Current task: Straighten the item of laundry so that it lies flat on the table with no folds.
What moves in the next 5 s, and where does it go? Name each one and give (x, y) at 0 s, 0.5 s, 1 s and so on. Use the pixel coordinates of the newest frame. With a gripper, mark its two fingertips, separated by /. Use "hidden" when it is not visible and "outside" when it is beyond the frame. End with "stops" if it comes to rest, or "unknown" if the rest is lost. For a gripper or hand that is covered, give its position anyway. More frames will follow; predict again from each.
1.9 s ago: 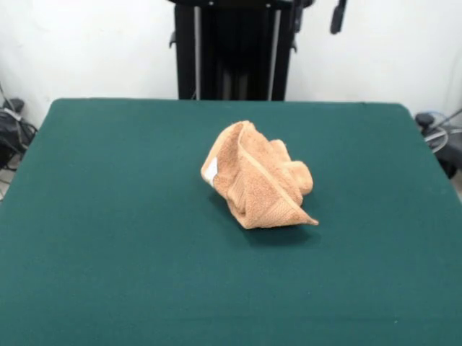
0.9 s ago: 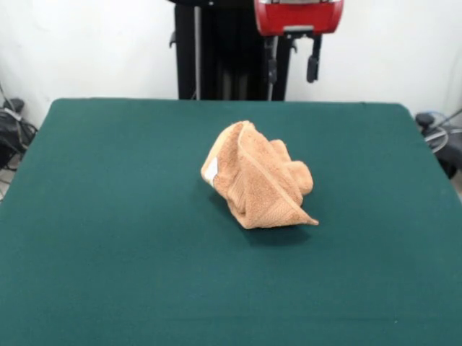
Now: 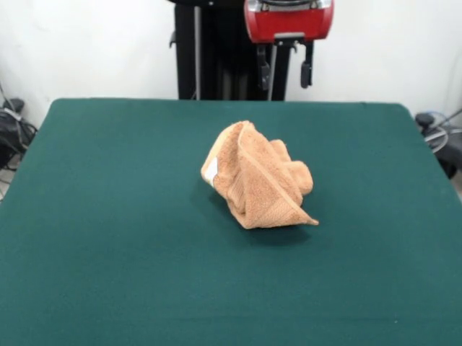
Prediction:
gripper: (303, 86)/(273, 88) (304, 83)/(273, 85) (304, 81)/(273, 82) (305, 74)/(273, 76) (308, 74)/(277, 75) (310, 58)/(279, 60) (311, 54)/(280, 56) (310, 86)/(280, 88) (308, 110)/(280, 113) (308, 132)/(281, 135) (313, 148)/(285, 152)

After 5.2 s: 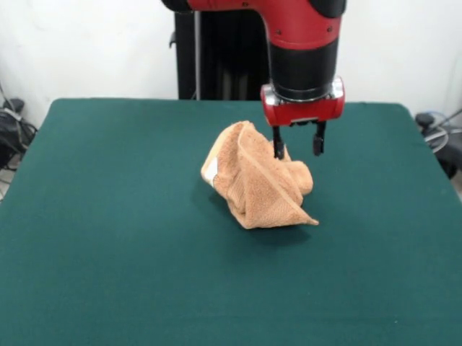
orange towel: (258, 180) (258, 180) (258, 180) (258, 180) (258, 180) (258, 180) (258, 180) (258, 180) (258, 180) (256, 180) (248, 181)
gripper: (315, 152)/(287, 156) (321, 163)/(292, 167) (323, 170)/(294, 175) (321, 177)/(292, 181) (319, 180)/(291, 185) (320, 187)/(291, 191) (322, 187)/(295, 192) (325, 177)/(299, 182) (325, 172)/(300, 177) (321, 173)/(295, 178) (304, 176)/(279, 180)

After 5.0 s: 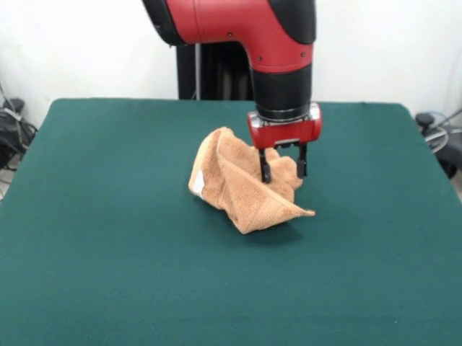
gripper: (302, 176)/(276, 181) (298, 177)/(272, 181) (301, 177)/(275, 181) (302, 175)/(276, 180) (298, 156)/(272, 161) (295, 157)/(268, 161) (294, 161)/(266, 165) (289, 163)/(262, 167) (287, 165)/(260, 169) (288, 172)/(262, 177) (289, 174)/(264, 179)

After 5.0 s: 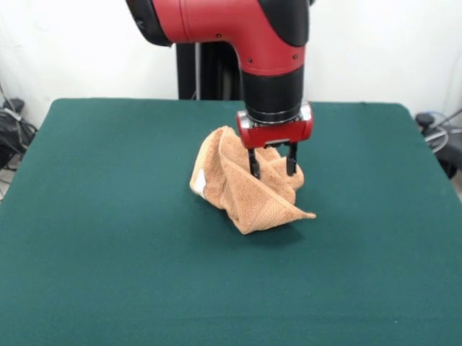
gripper: (289, 174)/(264, 179) (291, 174)/(265, 179) (291, 171)/(265, 176) (290, 164)/(262, 169) (283, 169)/(255, 173) (275, 172)/(247, 176) (276, 172)/(248, 176) (284, 172)/(257, 176) (286, 176)/(259, 180) (287, 185)/(261, 190) (281, 198)/(254, 203)

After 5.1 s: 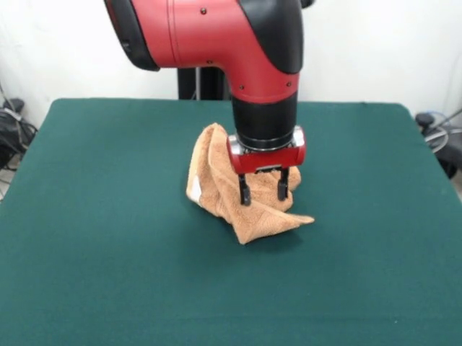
orange towel: (244, 185) (238, 187) (233, 187) (230, 187) (230, 186) (230, 186) (231, 185) (232, 185) (238, 181) (246, 169) (246, 167)
gripper: (281, 198)/(254, 203) (274, 206)/(247, 210) (267, 210)/(240, 214) (263, 216)/(235, 220) (261, 220)/(232, 224) (261, 220)/(232, 223) (246, 220)/(246, 220) (245, 217)/(245, 217) (256, 212)/(256, 212) (271, 181)/(271, 181) (269, 167)/(269, 167)

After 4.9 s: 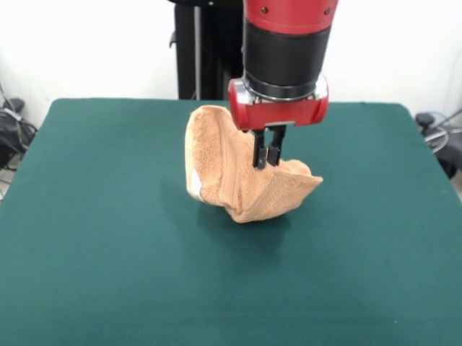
orange towel: (246, 167) (248, 165) (249, 155) (253, 149) (257, 156) (245, 188) (232, 170) (241, 138) (252, 102) (224, 75) (185, 66)
gripper: (269, 166)/(269, 166) (269, 156)/(269, 156) (263, 130)/(263, 130) (260, 103)/(260, 103) (256, 79)/(256, 79) (252, 50)/(252, 50) (253, 21)/(253, 21) outside outside outside outside

